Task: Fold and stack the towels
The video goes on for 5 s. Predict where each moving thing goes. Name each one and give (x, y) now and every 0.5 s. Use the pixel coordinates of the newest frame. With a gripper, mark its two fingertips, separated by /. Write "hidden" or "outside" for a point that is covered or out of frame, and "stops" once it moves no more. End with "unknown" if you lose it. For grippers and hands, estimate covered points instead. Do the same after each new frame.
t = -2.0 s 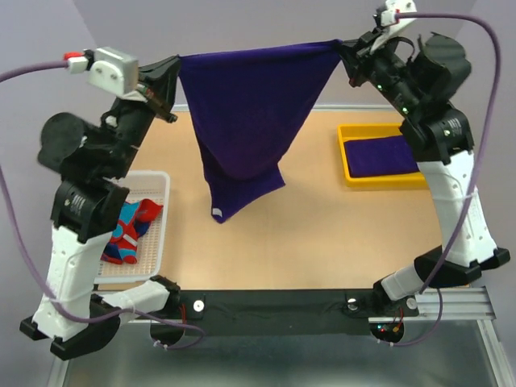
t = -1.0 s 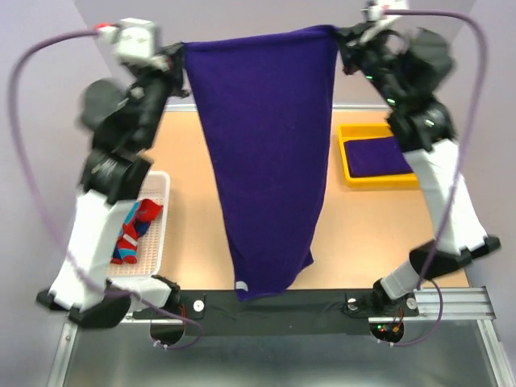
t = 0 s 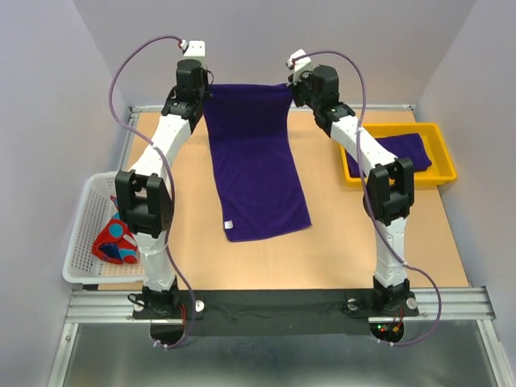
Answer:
purple towel: (256, 165) (260, 180) (261, 189) (261, 191) (259, 182) (260, 193) (262, 195) (258, 176) (252, 158) (251, 151) (253, 165)
robot's left gripper: (197, 84)/(197, 84) (205, 126)/(205, 126) (206, 151)/(206, 151) (206, 166)/(206, 166) (198, 128)/(198, 128) (210, 190)/(210, 190) (217, 220)/(217, 220) (202, 116)/(202, 116) (188, 69)/(188, 69) (186, 57)/(186, 57) (191, 96)/(191, 96)
robot's right gripper: (293, 86)/(293, 86) (304, 113)/(304, 113) (312, 133)/(312, 133) (310, 157)/(310, 157) (310, 123)/(310, 123) (315, 174)/(315, 174) (314, 210)/(314, 210) (303, 118)/(303, 118) (291, 74)/(291, 74) (293, 60)/(293, 60) (291, 92)/(291, 92)

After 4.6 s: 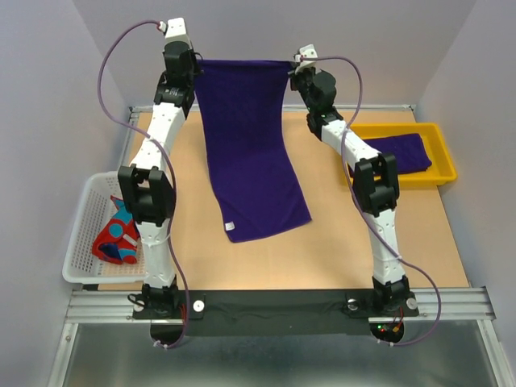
purple towel: (251, 152) (254, 169) (256, 186) (258, 191) (259, 194) (261, 197) stops
robot's left gripper: (186, 59)/(186, 59) (191, 100)/(191, 100) (195, 141)/(195, 141) (204, 176)/(204, 176) (206, 197)/(206, 197) (217, 227)/(217, 227) (214, 234)/(227, 227) (213, 239)/(228, 230) (225, 249)/(236, 244) (228, 244)/(235, 241) (232, 242)/(232, 242)
robot's right gripper: (293, 61)/(293, 61) (292, 95)/(292, 95) (299, 125)/(299, 125) (307, 157)/(308, 157) (312, 176)/(312, 176) (316, 208)/(316, 208) (313, 209)/(324, 210) (312, 208)/(324, 209) (315, 223)/(323, 224) (310, 221)/(316, 221) (310, 222)/(313, 222)

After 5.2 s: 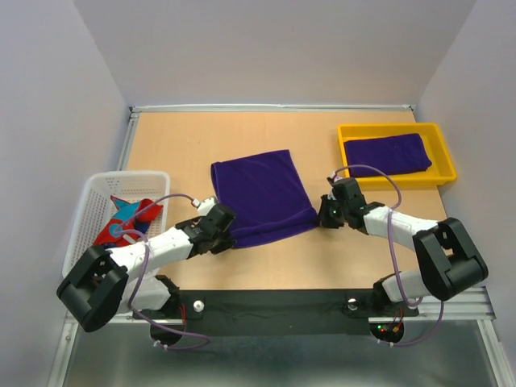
purple towel: (262, 199) (263, 201) (264, 202) (265, 204) (265, 205) (264, 208) (263, 210) stops
robot's left gripper: (230, 244)/(230, 244) (225, 248)/(225, 248) (222, 253)/(230, 250) (217, 240)/(238, 231) (229, 233)/(248, 231) (233, 253)/(248, 250) (229, 255)/(243, 249) (225, 256)/(236, 251) (228, 258)/(229, 258) (230, 254)/(231, 254) (237, 258)/(238, 258)
robot's right gripper: (316, 222)/(316, 222) (320, 223)/(320, 223) (321, 225)/(325, 226) (307, 205)/(320, 203) (303, 211)/(313, 209) (306, 223)/(312, 222) (318, 232)/(324, 233) (306, 223)/(311, 223) (316, 230)/(321, 231) (316, 228)/(323, 230) (319, 221)/(327, 222)

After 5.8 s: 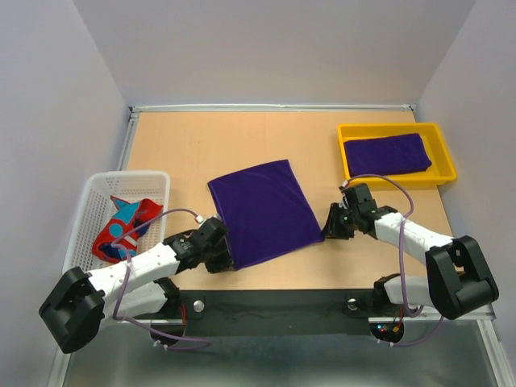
robot's left gripper: (233, 267)/(234, 267) (233, 267)/(233, 266) (233, 267)/(234, 267) (233, 267)/(234, 267) (233, 266)/(234, 266) (234, 266)/(234, 266) (234, 264)/(235, 264) (234, 264)/(234, 264) (222, 265)/(236, 259) (202, 215)/(216, 207) (209, 183)/(218, 179)
robot's right gripper: (319, 234)/(324, 235) (325, 235)/(325, 235) (324, 222)/(324, 222) (326, 239)/(329, 240) (322, 240)/(327, 242) (324, 241)/(324, 241) (324, 221)/(324, 221) (331, 238)/(331, 238) (326, 233)/(332, 234) (305, 183)/(312, 182) (295, 169)/(300, 168)

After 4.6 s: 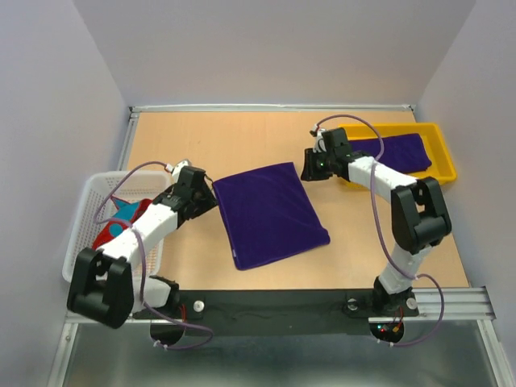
robot's left gripper: (203, 208)/(215, 201) (210, 185)/(219, 181) (209, 187)/(223, 181) (212, 187)/(225, 181) (214, 189)/(225, 183) (217, 189)/(224, 185) (216, 188)/(217, 187) (210, 189)/(210, 189) (208, 188)/(208, 188) (191, 184)/(215, 177) (194, 180)/(216, 182)
robot's right gripper: (301, 177)/(307, 176) (293, 168)/(299, 168) (291, 167)/(296, 167) (289, 160)/(294, 159) (288, 164)/(293, 164) (287, 167)/(291, 167) (289, 167)/(289, 167) (289, 165)/(289, 165) (289, 164)/(289, 164) (283, 164)/(293, 160) (283, 168)/(293, 160)

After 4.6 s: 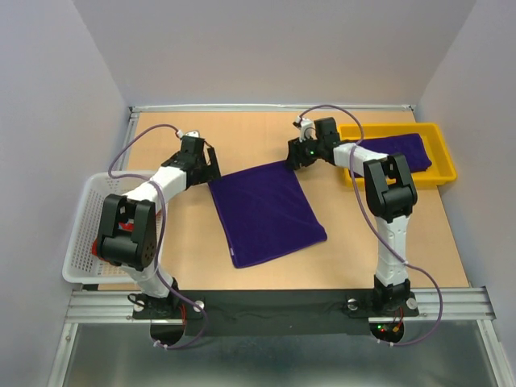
purple towel: (264, 214) (264, 214) (264, 214) (264, 214) (263, 212) (261, 210) (263, 214) (270, 225) (273, 230) stops
robot's left gripper: (190, 181)/(214, 175) (196, 180)/(216, 183) (201, 182)/(216, 185) (205, 181)/(217, 183) (204, 177)/(217, 179) (212, 175)/(213, 175) (212, 176)/(212, 176) (228, 202)/(228, 202) (214, 188)/(233, 193) (221, 181)/(236, 189) (224, 183)/(234, 189)
robot's right gripper: (284, 165)/(293, 160) (282, 166)/(292, 157) (277, 165)/(285, 157) (279, 163)/(283, 159) (281, 161)/(281, 160) (281, 161)/(281, 160) (284, 160)/(284, 160) (298, 178)/(298, 178) stops

